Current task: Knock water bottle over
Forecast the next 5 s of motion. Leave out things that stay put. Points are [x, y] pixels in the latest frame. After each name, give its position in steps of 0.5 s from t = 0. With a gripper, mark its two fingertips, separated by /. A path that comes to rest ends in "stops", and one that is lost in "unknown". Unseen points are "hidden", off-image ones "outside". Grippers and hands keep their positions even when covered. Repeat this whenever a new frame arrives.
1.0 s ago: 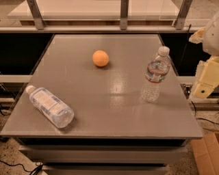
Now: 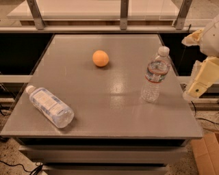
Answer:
clear water bottle with red-trimmed label: [155, 76] [155, 76] [155, 76] [155, 76] [155, 76] [155, 76] [156, 76] [155, 75] [154, 73] [155, 69] [157, 65]
robot gripper: [186, 97]/[182, 42] [179, 99]/[176, 49] [173, 101]/[169, 56] [168, 102]/[164, 61] [166, 101]/[163, 62] [164, 100]/[162, 62] [158, 96]/[161, 61] [152, 89]/[158, 60] [146, 81]/[155, 62] [149, 78]/[156, 59] [152, 75]/[156, 55]

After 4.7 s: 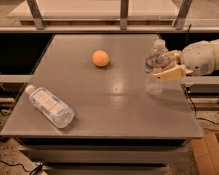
clear water bottle with red-trimmed label: [156, 67] [157, 63] [156, 61] [152, 60] [145, 62] [136, 71] [129, 80] [123, 89] [117, 99] [114, 103] [113, 104]
robot gripper: [150, 77]/[156, 57] [153, 74]/[156, 53] [153, 72]/[153, 51] [150, 71]/[147, 51] [142, 75]/[138, 54] [135, 83]/[129, 63] [129, 92]/[122, 72] [124, 101]/[116, 81] [119, 110]/[110, 91] [116, 115]/[107, 95] [114, 116]/[106, 96]

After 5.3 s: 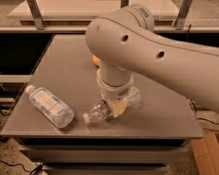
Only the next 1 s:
robot gripper: [114, 117]/[105, 97] [117, 118]/[103, 91] [130, 127]/[97, 80]

